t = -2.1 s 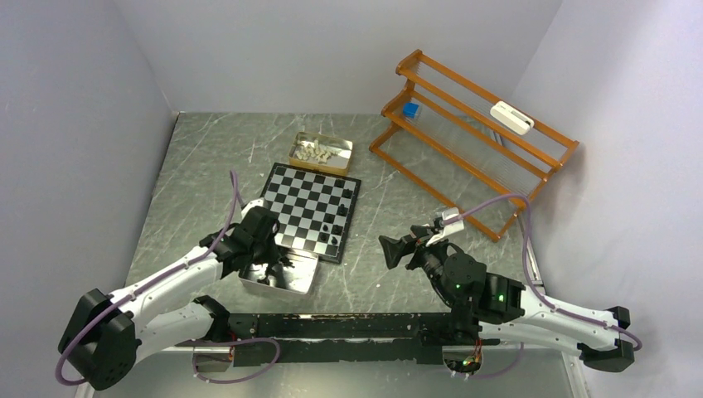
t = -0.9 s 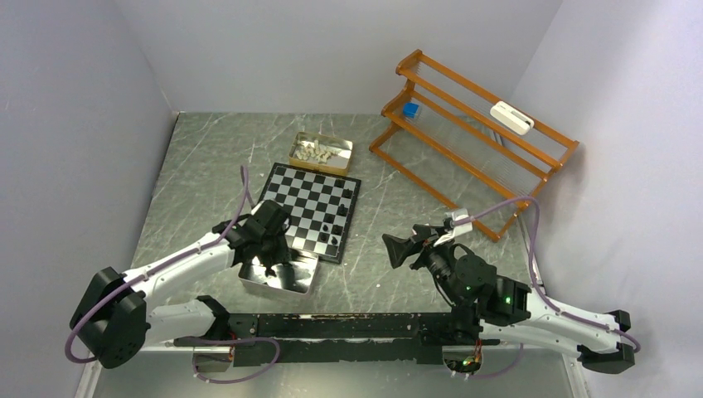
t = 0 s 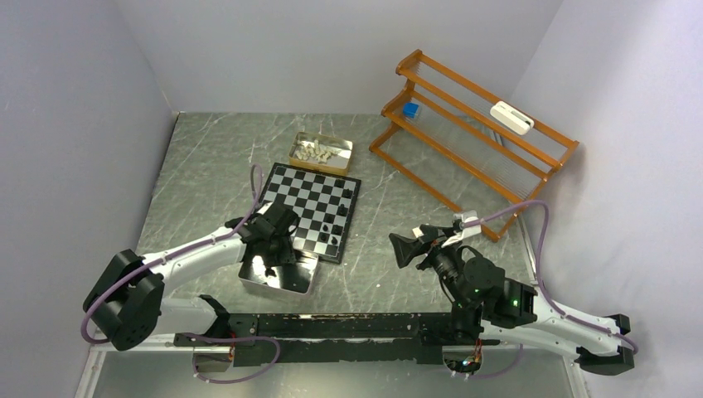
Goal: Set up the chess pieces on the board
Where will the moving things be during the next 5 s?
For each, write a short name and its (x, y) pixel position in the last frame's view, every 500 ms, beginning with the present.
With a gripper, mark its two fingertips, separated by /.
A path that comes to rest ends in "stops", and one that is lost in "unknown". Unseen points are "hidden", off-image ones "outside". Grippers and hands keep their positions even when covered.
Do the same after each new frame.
robot's right gripper: (392, 233)/(420, 224) (393, 233)/(422, 225) (391, 233)/(421, 225) (391, 234)/(420, 225) (385, 234)/(414, 225) (362, 237)/(391, 226) (366, 234)/(394, 223) (372, 233)/(400, 222) (371, 234)/(399, 223) (361, 238)/(390, 227) (324, 229)/(347, 218)

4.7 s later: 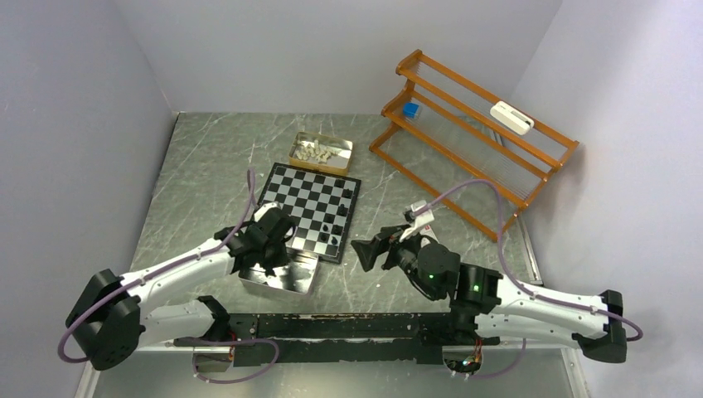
robot's left gripper: (285, 261)/(287, 261) (294, 253)/(296, 253) (303, 247)/(305, 247) (320, 257)/(321, 257) (327, 264)/(328, 265) (329, 267)/(330, 268) (330, 269)/(331, 269) (329, 268)/(331, 269) (326, 260)/(331, 262) (322, 246)/(328, 248) (325, 245)/(326, 246)
robot's right gripper: (352, 240)/(380, 228) (322, 220)/(340, 212) (311, 225)/(320, 219) (334, 257)/(340, 230) (332, 262)/(330, 239) (327, 272)/(324, 256) (328, 272)/(325, 261) (327, 268)/(326, 265) (325, 261)/(325, 258) (324, 246)/(325, 243) (325, 245)/(326, 242)

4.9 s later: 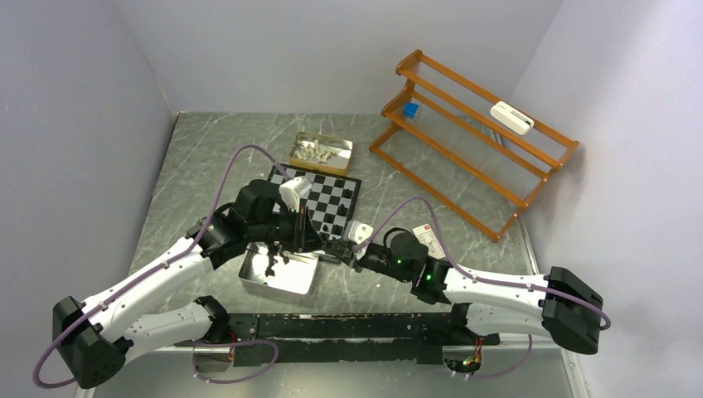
robot's left gripper: (324, 245)/(326, 246) (328, 234)/(329, 234) (336, 205)/(338, 205) (332, 204)/(334, 205) (330, 205)/(331, 205) (331, 208)/(333, 208) (332, 207)/(334, 208) (333, 207)/(336, 208) (333, 198)/(340, 200) (302, 199)/(309, 200) (273, 242)/(281, 240)
robot's right gripper: (324, 245)/(325, 243) (327, 255)/(339, 231) (349, 256)/(369, 225) (358, 252)/(380, 224) (362, 247)/(385, 220) (363, 247)/(386, 220) (364, 246)/(387, 220) (364, 246)/(387, 220) (363, 245)/(387, 219) (366, 233)/(395, 217) (372, 230)/(400, 215)

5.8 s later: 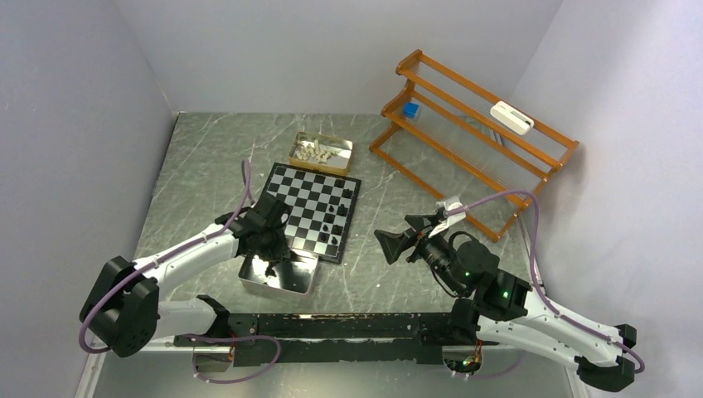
robot's left gripper: (281, 257)/(289, 254) (280, 261)/(287, 259) (278, 262)/(287, 259) (277, 262)/(286, 260) (278, 261)/(284, 259) (283, 256)/(289, 255) (300, 246)/(304, 246) (308, 242)/(312, 243) (313, 240)/(316, 241) stops
robot's right gripper: (376, 229)/(405, 215) (377, 229)/(405, 215) (377, 229)/(405, 215) (377, 229)/(405, 215) (372, 229)/(401, 216) (347, 225)/(375, 213) (329, 221)/(343, 216) (324, 225)/(332, 226) (319, 232)/(326, 234) (317, 232)/(321, 234) (320, 233)/(320, 233)

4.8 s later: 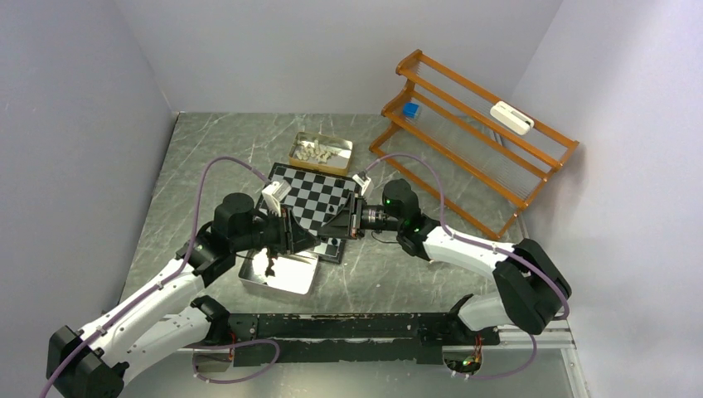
black chess piece: (320, 237) (329, 216) (339, 195) hidden hidden hidden hidden hidden hidden hidden hidden
robot's left gripper: (316, 239)/(319, 241) (305, 237)/(324, 245) (287, 219)/(312, 229) (271, 213)/(298, 226) stops
robot's right gripper: (318, 232)/(319, 233) (325, 219)/(325, 219) (341, 190)/(342, 190) (347, 194)/(347, 194) stops

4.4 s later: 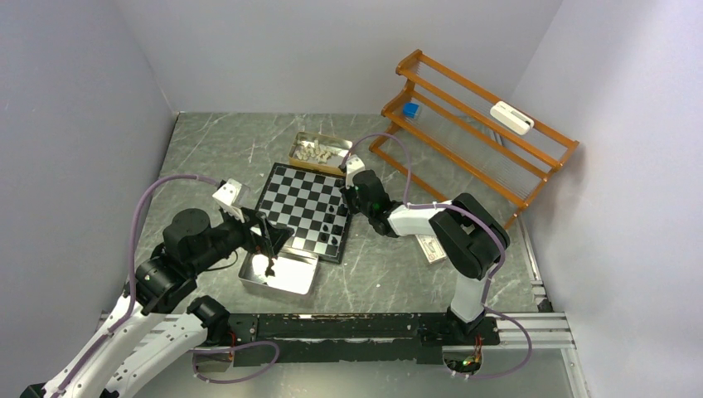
robot's left gripper: (267, 214)/(293, 228) (267, 214)/(293, 228) (267, 214)/(293, 228) (267, 214)/(294, 228) (267, 214)/(294, 228) (265, 214)/(292, 224) (259, 239)/(288, 238) (266, 256)/(282, 253) (266, 264)/(277, 262) stops
robot's right gripper: (345, 196)/(346, 195) (345, 197)/(346, 196) (344, 199)/(348, 197) (344, 200)/(349, 198) (342, 201)/(347, 199) (345, 196)/(350, 193) (346, 180)/(371, 171) (366, 186)/(396, 178) (369, 191)/(399, 181) stops

